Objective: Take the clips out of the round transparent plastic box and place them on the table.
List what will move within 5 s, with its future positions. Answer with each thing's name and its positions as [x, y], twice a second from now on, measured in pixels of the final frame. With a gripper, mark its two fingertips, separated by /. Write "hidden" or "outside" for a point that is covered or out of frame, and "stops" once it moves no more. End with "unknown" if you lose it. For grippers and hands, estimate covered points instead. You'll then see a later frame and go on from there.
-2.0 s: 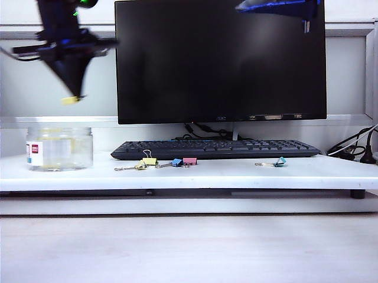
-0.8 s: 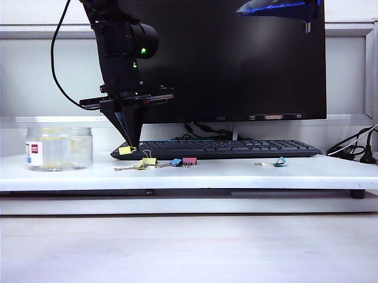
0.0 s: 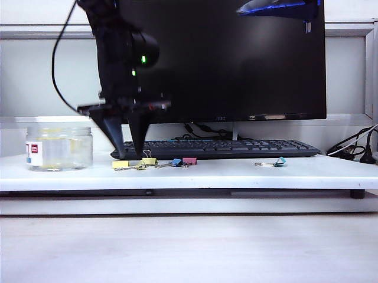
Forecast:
robot's left gripper: [123, 157]/[141, 156] [114, 80]/[133, 78] outside outside outside outside outside outside outside outside outside
robot's right gripper: outside/[239, 11] outside/[241, 16] [239, 11]/[245, 26] [240, 6]/[246, 21] [242, 1]/[248, 17] [242, 2]/[248, 17] [252, 24]/[259, 35] outside outside outside outside

